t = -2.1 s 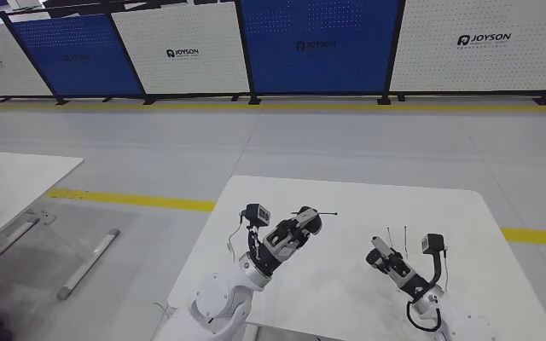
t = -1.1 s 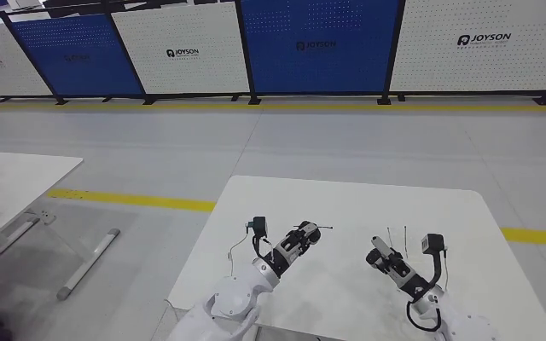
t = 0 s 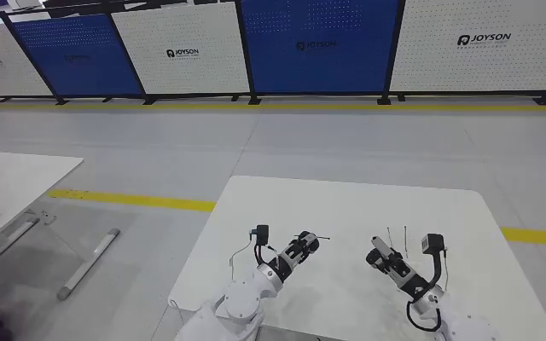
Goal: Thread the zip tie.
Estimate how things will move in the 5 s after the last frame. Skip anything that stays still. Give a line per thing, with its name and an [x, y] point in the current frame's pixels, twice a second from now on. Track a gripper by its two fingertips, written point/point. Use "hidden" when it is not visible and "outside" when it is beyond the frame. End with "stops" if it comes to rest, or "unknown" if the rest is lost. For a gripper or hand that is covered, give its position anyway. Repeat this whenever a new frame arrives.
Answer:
black zip tie: [312, 237] [315, 247] [318, 251] stops
robot's left gripper: [315, 232]/[315, 232] [319, 243]/[319, 243] [322, 247]/[322, 247] stops
robot's right gripper: [374, 238]/[370, 251] [374, 238]/[370, 251] [374, 238]/[370, 251] [401, 230]/[407, 242] [405, 222]/[421, 239] [392, 222]/[427, 233] [383, 222]/[424, 235] [384, 224]/[427, 232] [381, 235]/[425, 230] [381, 240]/[424, 235] [378, 244]/[419, 236]

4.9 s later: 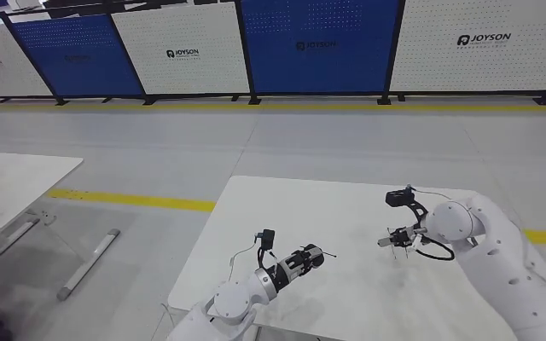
robot's right gripper: [378, 244]/[420, 236] [379, 242]/[422, 240] [395, 242]/[414, 243] [388, 240]/[414, 242] [385, 244]/[426, 241] [382, 253]/[422, 247] [377, 247]/[408, 239] [374, 244]/[410, 237] [377, 237]/[414, 235] [386, 234]/[433, 234] [395, 236]/[416, 237]

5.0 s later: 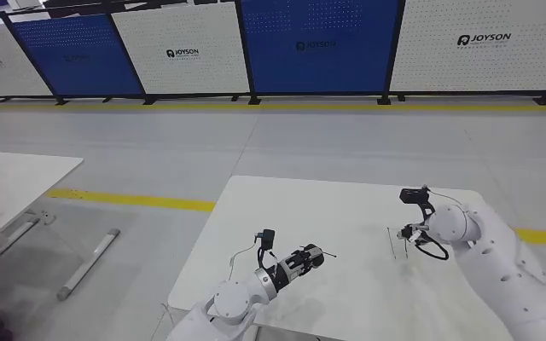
black zip tie: [405, 242] [405, 242] [405, 242] [406, 241] [406, 240] [406, 239] [408, 236] [415, 236] [418, 238] [424, 246] [425, 247]
robot's right gripper: [395, 236]/[416, 237] [395, 240]/[413, 241] [396, 241]/[410, 242] [397, 242]/[408, 243] [403, 241]/[404, 241] [403, 239]/[404, 239] [407, 235]/[407, 235] [414, 236]/[414, 236] [425, 229]/[426, 229] [422, 240]/[422, 240] [419, 245]/[420, 245]

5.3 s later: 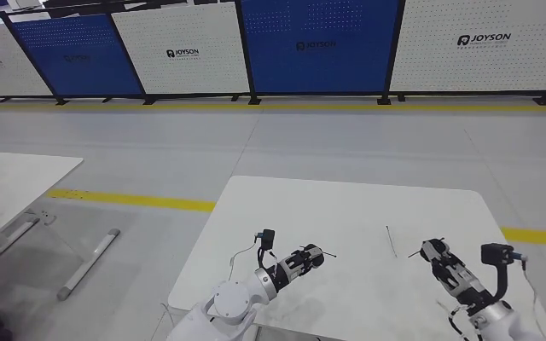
black zip tie: [318, 251] [318, 251] [325, 254] [328, 255] [331, 256] stops
black zip tie: [426, 248] [413, 254] [413, 254] [413, 254] [413, 254] [413, 254] [402, 261] [390, 269] [380, 264] [378, 267] [375, 264]
robot's left gripper: [322, 247]/[322, 247] [322, 247]/[322, 247] [329, 251]/[329, 250] [329, 250]/[329, 250] [336, 255]/[337, 255] stops
robot's right gripper: [422, 242]/[423, 242] [409, 247]/[410, 247] [409, 247]/[410, 247] [409, 247]/[410, 247] [409, 247]/[410, 247] [409, 247]/[410, 247] [408, 267]/[409, 267] [396, 264]/[396, 264] [378, 258]/[378, 258] stops

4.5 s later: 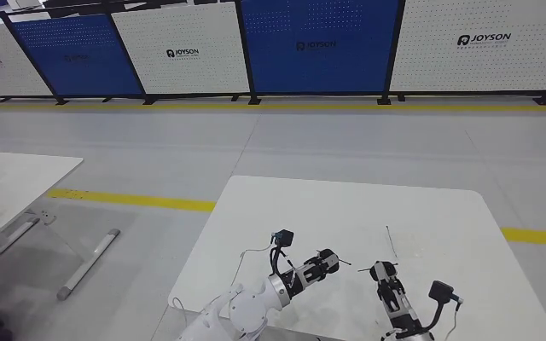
black zip tie: [378, 267] [375, 264] [372, 261] [373, 262] [373, 261] [372, 261] [371, 261] [372, 260] [372, 260] [369, 258] [369, 257]
robot's right gripper: [376, 261]/[376, 261] [375, 260]/[375, 260] [370, 255]/[371, 255] [371, 256]/[371, 256] [368, 253]/[369, 253] [368, 253]/[368, 253] [369, 254]/[369, 254] [369, 254]/[370, 254] [374, 254]/[374, 254] [368, 253]/[368, 253] [368, 252]/[368, 252]

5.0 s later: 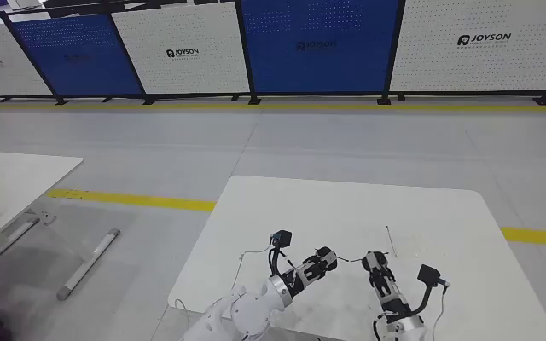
black zip tie: [369, 257] [366, 256] [366, 257] [375, 257] [380, 263] [382, 268] [375, 265] [373, 263] stops
robot's right gripper: [368, 252]/[368, 252] [366, 250]/[366, 250] [365, 251]/[366, 251] [373, 251]/[373, 251] [378, 257]/[379, 258] [383, 262]/[383, 262] [372, 259]/[373, 259] [371, 257]/[372, 257] [372, 256]/[373, 256] [370, 255]/[370, 255] [368, 255]/[368, 255]

